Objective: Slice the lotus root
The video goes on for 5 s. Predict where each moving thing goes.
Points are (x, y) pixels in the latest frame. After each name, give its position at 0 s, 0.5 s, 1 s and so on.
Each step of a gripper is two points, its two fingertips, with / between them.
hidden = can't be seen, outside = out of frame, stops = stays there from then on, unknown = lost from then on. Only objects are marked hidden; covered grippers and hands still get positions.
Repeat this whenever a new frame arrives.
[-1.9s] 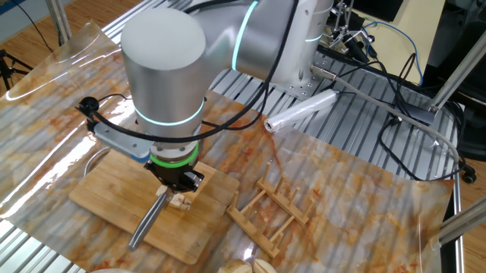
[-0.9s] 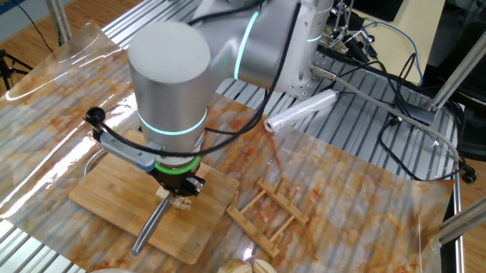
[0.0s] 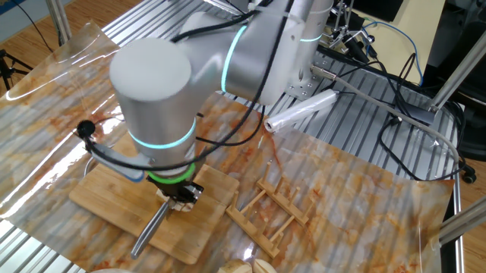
steel cleaver: (175, 197) (178, 192) (177, 190) (177, 191) (177, 189) (175, 186) (173, 185) stops
gripper: (179, 201)/(178, 200) (181, 194)/(181, 194) (181, 195)/(180, 194) (180, 195)/(180, 194) (181, 193)/(181, 193) (178, 190)/(177, 190) (175, 190)/(175, 190) stops

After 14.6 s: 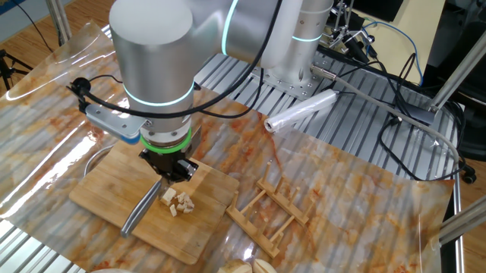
steel cleaver: (168, 175) (168, 178) (170, 183) (171, 185) (166, 172) (163, 169) (162, 168) (163, 169) (161, 173) (160, 178) (161, 185)
gripper: (172, 182)/(171, 182) (171, 185)/(171, 185) (174, 189)/(173, 189) (175, 189)/(175, 189) (173, 179)/(172, 179) (168, 173)/(167, 173) (167, 175)/(167, 175) (167, 176)/(167, 176) (166, 179)/(166, 179) (166, 180)/(166, 179) (166, 194)/(165, 193)

